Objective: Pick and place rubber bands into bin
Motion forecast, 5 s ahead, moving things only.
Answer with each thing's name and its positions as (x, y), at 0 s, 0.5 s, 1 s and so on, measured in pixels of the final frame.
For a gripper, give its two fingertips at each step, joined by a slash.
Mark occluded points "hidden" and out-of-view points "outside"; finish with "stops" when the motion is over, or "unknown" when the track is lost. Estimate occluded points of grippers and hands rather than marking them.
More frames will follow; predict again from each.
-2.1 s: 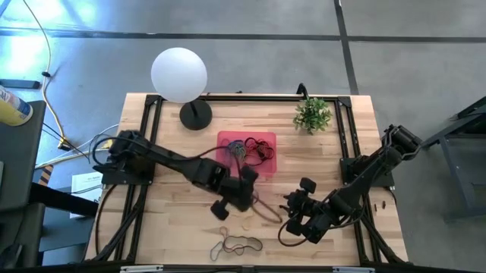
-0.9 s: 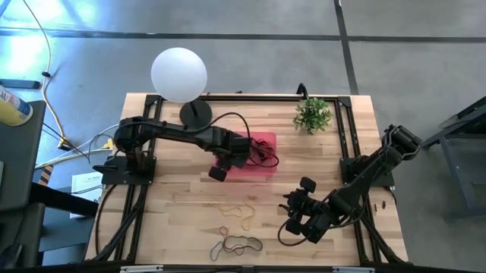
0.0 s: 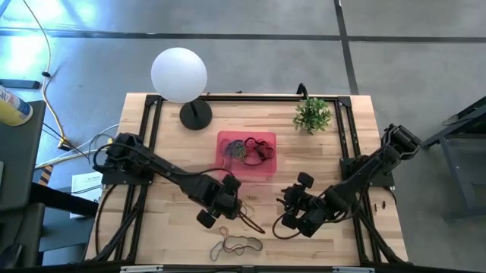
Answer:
yellow rubber band: hidden (227, 210) (227, 210) hidden hidden hidden hidden hidden hidden (236, 165) (236, 165)
robot's left gripper: (229, 199)/(224, 207) (221, 204)/(217, 211) (222, 204)/(218, 212) (218, 209)/(217, 211) (222, 207)/(222, 207) (233, 201)/(233, 201) (241, 175)/(241, 175) (240, 148)/(240, 148) (236, 146)/(236, 146) (236, 155)/(236, 156) (233, 158)/(230, 164)

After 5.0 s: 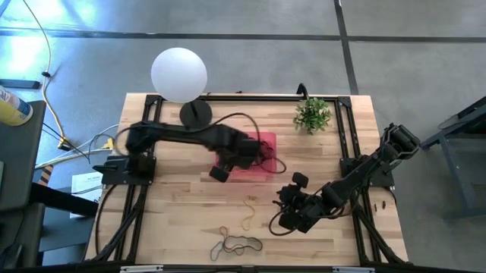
yellow rubber band: (248, 215) (248, 215) (248, 215) (248, 215) (248, 215) (248, 215) (248, 215) (250, 213) (251, 210) (250, 200) (242, 171)
robot's left gripper: (233, 158)/(230, 164) (212, 179)/(209, 188) (189, 187)/(190, 196) (183, 191)/(184, 199) stops
robot's right gripper: (274, 200)/(276, 193) (264, 210)/(265, 202) (254, 217)/(254, 211) (253, 206)/(256, 200) (251, 210)/(253, 203) (254, 208)/(257, 201) (256, 208)/(258, 204) (257, 205)/(257, 205) (255, 204)/(255, 204) (249, 196)/(249, 196) (240, 170)/(240, 170)

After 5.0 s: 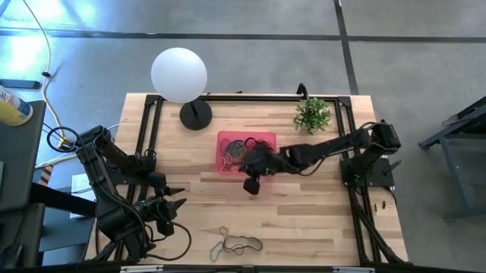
yellow rubber band: (242, 171) (230, 158) (229, 160) stops
black rubber band: (244, 243) (244, 243) (244, 243) (244, 243) (244, 243) (244, 243) (244, 243) (244, 243) (244, 243) (248, 234) (257, 214)
robot's left gripper: (185, 189)/(186, 198) (185, 189)/(186, 198) (187, 186)/(189, 195) (188, 185)/(189, 194) (188, 185)/(189, 194) (190, 194)/(191, 202) (204, 217)/(203, 226) (209, 215)/(207, 224) stops
robot's right gripper: (240, 170)/(240, 170) (233, 151)/(233, 151) (233, 153)/(233, 153) (232, 161)/(232, 161) (232, 161)/(234, 156) (234, 189)/(233, 182) (260, 233)/(258, 225) (250, 240)/(248, 231) (248, 242)/(247, 234) (252, 239)/(252, 234) (253, 236)/(253, 235)

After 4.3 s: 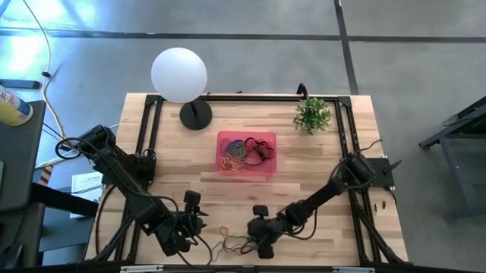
black rubber band: (244, 243) (253, 222) (263, 202) (273, 181) (263, 157) (259, 149) (259, 151) stops
robot's left gripper: (208, 216)/(206, 225) (208, 216)/(206, 224) (210, 212)/(209, 220) (211, 211)/(210, 220) (214, 214)/(213, 223) (214, 213)/(213, 222) (214, 213)/(213, 221) (215, 227)/(211, 234) (215, 237)/(213, 239) (221, 231)/(219, 233) (220, 231)/(218, 233)
robot's right gripper: (250, 241)/(249, 234) (253, 237)/(253, 237) (250, 220)/(250, 220) (252, 164)/(252, 164) (257, 133)/(257, 133) (263, 136)/(263, 136) (260, 145)/(262, 142) (256, 161)/(259, 152) (270, 205)/(270, 194) (282, 219)/(283, 207) (281, 217)/(282, 206)

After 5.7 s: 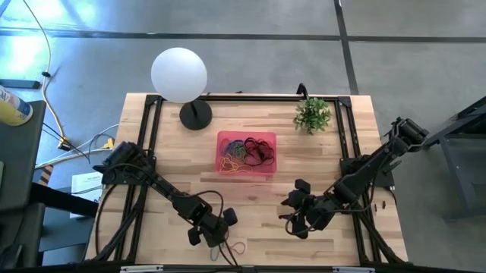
red rubber band: (232, 241) (232, 241) (232, 241) (243, 224) (252, 202) (257, 162) (258, 146) stops
robot's left gripper: (222, 234)/(220, 235) (220, 231)/(219, 231) (225, 229)/(225, 229) (243, 220)/(243, 220) (255, 189)/(255, 189) (259, 150)/(259, 150) (263, 139)/(263, 139) (264, 142)/(262, 146) (247, 168)/(241, 173) (235, 214)/(230, 219) (222, 234)/(220, 242)
robot's right gripper: (280, 216)/(281, 205) (279, 216)/(281, 205) (279, 216)/(280, 205) (279, 216)/(280, 205) (279, 216)/(280, 205) (278, 215)/(280, 204) (277, 212)/(279, 201) (277, 211)/(279, 200) (278, 211)/(280, 200) (281, 207)/(283, 196) (283, 207)/(285, 196)

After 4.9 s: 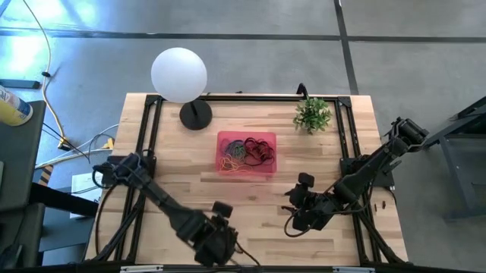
robot's left gripper: (225, 229)/(222, 236) (213, 246)/(214, 254) (211, 249)/(213, 256) (211, 245)/(211, 252) (214, 245)/(214, 252) (219, 244)/(219, 244) (220, 241)/(220, 241) (235, 222)/(235, 222) (246, 183)/(246, 183) (252, 156)/(252, 156) (247, 138)/(247, 142)
robot's right gripper: (283, 206)/(284, 195) (285, 210)/(286, 199) (287, 211)/(288, 200) (286, 210)/(288, 199) (285, 209)/(288, 198) (286, 211)/(288, 199) (286, 210)/(288, 199) (287, 212)/(289, 201) (288, 214)/(290, 203) (290, 217)/(292, 206) (291, 220)/(292, 209)

